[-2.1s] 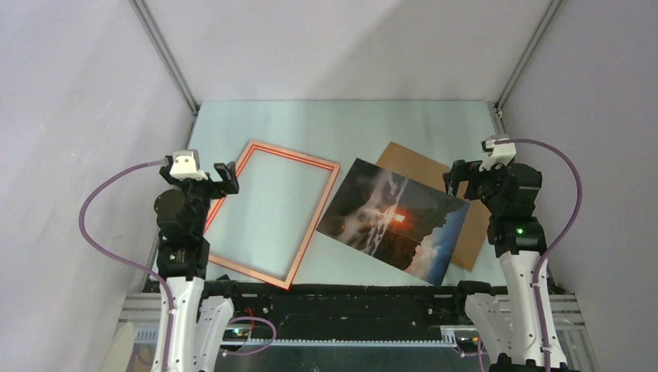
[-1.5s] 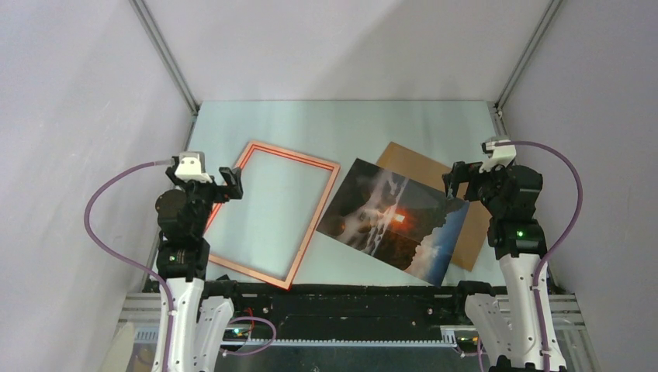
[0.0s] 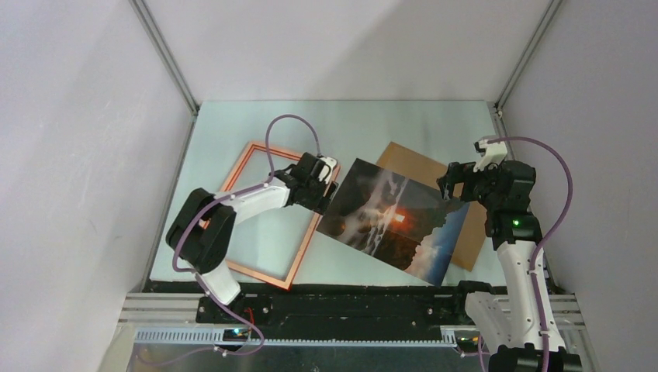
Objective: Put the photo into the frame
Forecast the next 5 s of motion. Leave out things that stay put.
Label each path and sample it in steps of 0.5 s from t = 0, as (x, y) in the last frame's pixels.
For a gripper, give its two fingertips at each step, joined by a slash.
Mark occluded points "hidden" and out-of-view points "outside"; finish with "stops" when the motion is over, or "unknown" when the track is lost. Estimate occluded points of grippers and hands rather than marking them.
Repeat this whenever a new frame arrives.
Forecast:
orange wooden picture frame: (268, 210) (268, 208) (268, 199) (269, 193) stops
sunset photo: (395, 219) (395, 219) (395, 219) (395, 219) (395, 219) (395, 219) (395, 219) (395, 219) (395, 219) (395, 216) (398, 204)
brown backing board: (430, 203) (430, 203) (430, 203) (430, 203) (430, 203) (430, 203) (430, 203) (430, 203) (430, 203) (430, 201) (433, 190)
clear plastic sheet: (395, 219) (395, 219) (395, 219) (395, 219) (395, 219) (395, 219) (395, 219) (395, 219) (395, 219) (395, 216) (398, 204)
robot's left gripper: (308, 200)/(326, 209) (319, 203)/(327, 206) (322, 191)/(326, 192) (322, 182)/(326, 182) (323, 180)/(327, 180) (317, 182)/(324, 181) (302, 181)/(325, 180) (283, 176)/(307, 183) (274, 177)/(299, 187) (273, 182)/(297, 193) (274, 181)/(297, 192)
robot's right gripper: (439, 179)/(468, 174) (439, 179)/(469, 174) (439, 180)/(469, 175) (438, 181)/(467, 177) (437, 181)/(466, 177) (436, 184)/(465, 177) (414, 220)/(437, 201) (390, 254)/(400, 226) (380, 244)/(389, 218) (382, 224)/(396, 203) (387, 209)/(404, 191)

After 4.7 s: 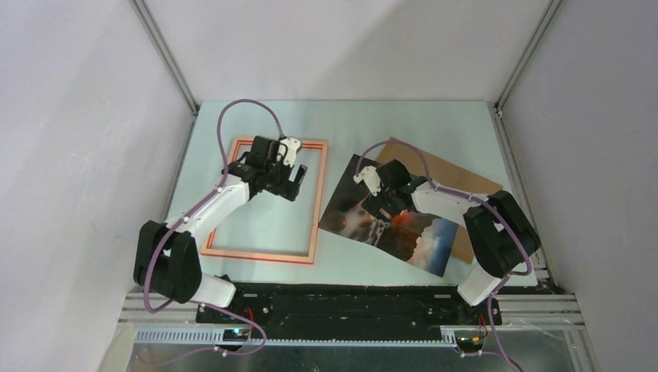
sunset photo: (395, 213) (402, 197) (406, 193) (406, 188) (405, 179) stops
brown backing board: (430, 198) (436, 183) (440, 179) (442, 175) (440, 170) (439, 170) (439, 170) stops
clear plastic sheet: (395, 213) (402, 197) (406, 193) (406, 188) (405, 179) stops
robot's left gripper: (273, 181)/(297, 192) (275, 182)/(299, 193) (308, 182)/(331, 189) (309, 195)/(333, 200) (298, 200)/(322, 207) (301, 190)/(325, 198) (309, 183)/(332, 193) (312, 184)/(334, 195) stops
robot's right gripper: (383, 218)/(398, 199) (393, 203)/(411, 185) (400, 200)/(419, 183) (399, 196)/(419, 181) (386, 178)/(408, 166) (388, 164)/(413, 155) (451, 154)/(478, 151) (465, 150)/(490, 147) (468, 149)/(491, 146) (466, 154)/(487, 149) (464, 161)/(484, 156)

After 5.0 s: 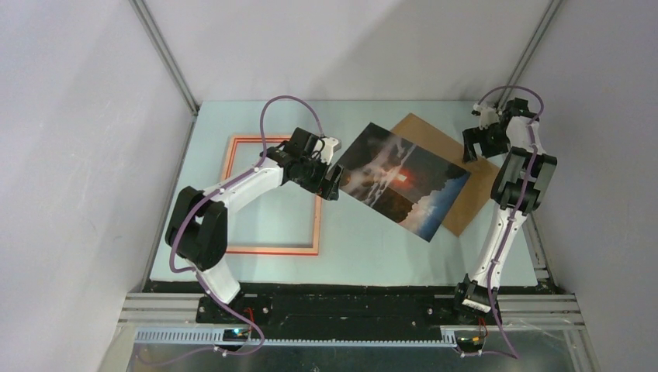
sunset photo: (401, 180) (394, 186) (393, 190) stops
brown backing board: (434, 174) (426, 183) (423, 188) (423, 188) (423, 188) (423, 189) (426, 195) stops
clear plastic sheet: (401, 180) (394, 186) (393, 190) (393, 190) (393, 190) (393, 191) (396, 194) (397, 196) stops
robot's left gripper: (316, 187)/(337, 197) (325, 201)/(346, 207) (349, 200)/(370, 204) (357, 205)/(378, 209) (371, 204)/(392, 208) (382, 210)/(402, 215) (378, 215)/(399, 218) (374, 224)/(395, 223) (371, 226)/(393, 223) (367, 222)/(388, 218) (367, 222)/(389, 218)
robot's right gripper: (463, 163)/(483, 158) (457, 179)/(477, 177) (467, 186)/(489, 189) (471, 190)/(495, 192) (464, 182)/(487, 183) (463, 193)/(484, 194) (465, 209)/(485, 212) (463, 211)/(483, 215) (460, 202)/(480, 204) (451, 195)/(471, 195) (449, 192)/(468, 192)

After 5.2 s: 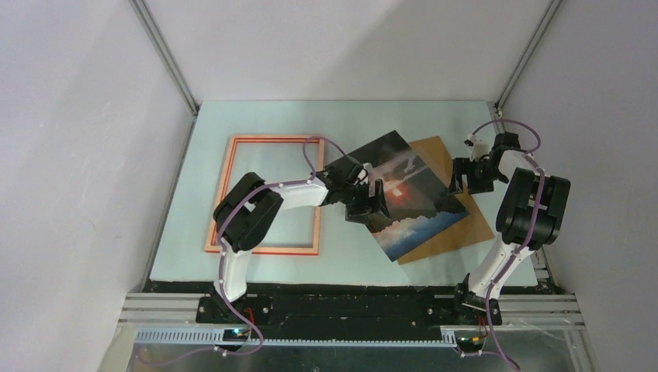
clear plastic sheet: (399, 200) (399, 200) (401, 208) (405, 218) (408, 223) (409, 225) (409, 225) (409, 225) (409, 223) (406, 219) (402, 214)
robot's left gripper: (369, 223)/(390, 219) (373, 224)/(394, 219) (371, 222)/(392, 219) (367, 220)/(388, 216) (366, 219)/(387, 215) (366, 219)/(386, 215) (366, 218)/(385, 212) (366, 213)/(380, 206) (368, 208)/(379, 200) (378, 206)/(386, 199) (376, 203)/(377, 203)
robot's right gripper: (448, 193)/(467, 192) (446, 194)/(463, 194) (452, 199)/(466, 201) (455, 197)/(464, 201) (458, 202)/(464, 208) (460, 206)/(464, 213) (460, 207)/(463, 214) (459, 207)/(462, 215) (458, 207)/(462, 215) (451, 211)/(454, 219) (452, 206)/(457, 218)

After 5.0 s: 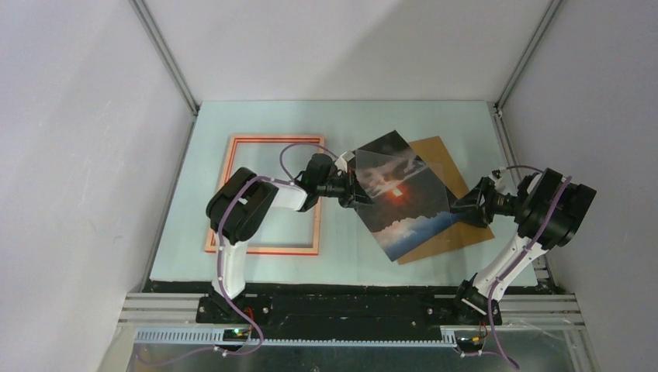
clear plastic sheet: (402, 214) (392, 199) (383, 185) (376, 166) (372, 159) (369, 166) (367, 173) (366, 175) (368, 173) stops
robot's left gripper: (375, 203)/(375, 203) (367, 187)/(367, 187) (354, 170)/(354, 170) (344, 166)/(344, 166) (340, 163)/(340, 163) (337, 157)/(337, 157) (332, 153)/(332, 153) (330, 153)/(330, 153) (328, 151)/(328, 151) (328, 149)/(328, 149) (313, 154)/(324, 148)
robot's right gripper: (452, 205)/(457, 218) (443, 194)/(451, 202) (432, 183)/(441, 185) (413, 174)/(420, 172) (410, 172)/(412, 168) (409, 174)/(409, 171) (409, 174)/(409, 172) (408, 168)/(408, 167) (399, 160)/(400, 159) stops

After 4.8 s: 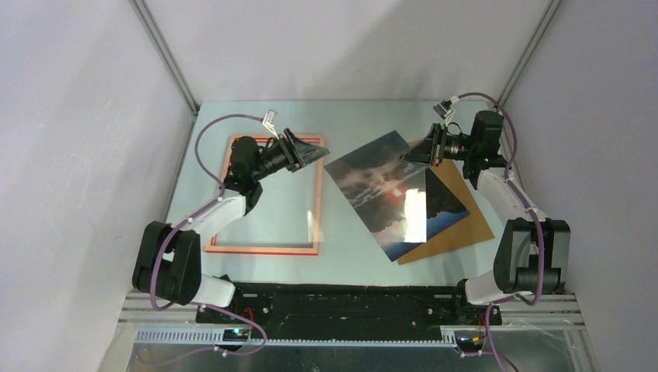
orange wooden picture frame: (269, 193) (269, 193) (269, 193) (269, 193) (270, 193) (275, 192) (286, 192) (301, 193) stops
clear plastic sheet: (368, 171) (360, 165) (335, 165) (330, 169) (331, 172) (333, 172) (334, 170) (331, 168) (320, 171) (309, 179) (303, 187)
robot's left gripper: (321, 153)/(327, 149) (277, 146)/(295, 141) (216, 180)/(244, 177) (213, 195)/(231, 195) (217, 198)/(223, 198) (221, 198)/(222, 198) (234, 204)/(234, 204) (251, 209)/(251, 209) (243, 208)/(256, 208) (232, 206)/(251, 205) (225, 203)/(245, 201)
robot's right gripper: (399, 157)/(399, 157) (392, 149)/(392, 149) (367, 152)/(367, 152) (361, 159)/(361, 159) (361, 162)/(361, 162) (363, 162)/(363, 162) (366, 160)/(366, 160) (362, 155)/(362, 155) (350, 155)/(350, 155) (334, 158)/(334, 158) (328, 164)/(328, 164)

